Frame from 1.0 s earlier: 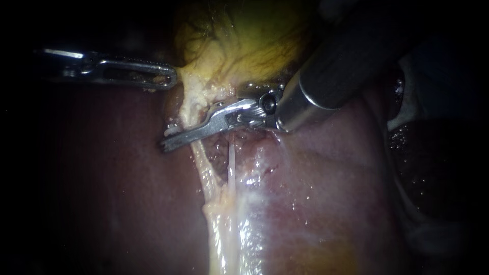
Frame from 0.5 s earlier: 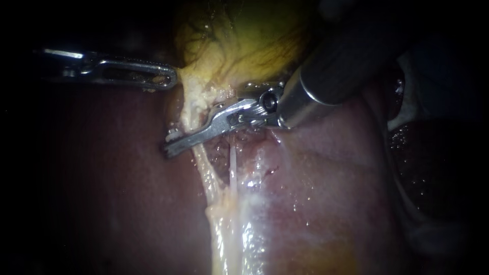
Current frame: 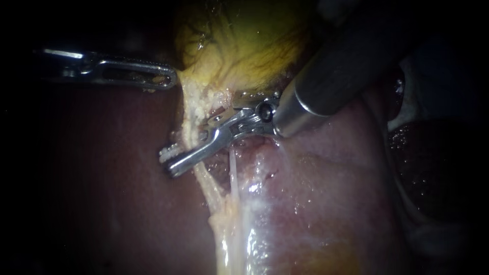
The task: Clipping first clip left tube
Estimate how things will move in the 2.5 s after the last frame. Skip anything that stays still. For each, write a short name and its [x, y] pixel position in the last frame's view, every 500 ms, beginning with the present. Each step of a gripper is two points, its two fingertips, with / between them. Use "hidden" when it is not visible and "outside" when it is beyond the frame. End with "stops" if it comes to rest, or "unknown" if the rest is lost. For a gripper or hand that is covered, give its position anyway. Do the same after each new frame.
white surgical clip: [182, 155] [183, 154] [195, 171] [208, 191] [210, 207] [205, 212]
right gripper: [171, 173]/[160, 157] [170, 170]/[162, 154] [186, 190]/[175, 171] [202, 213]/[186, 193] [204, 229]/[188, 208] [199, 234]/[183, 214]

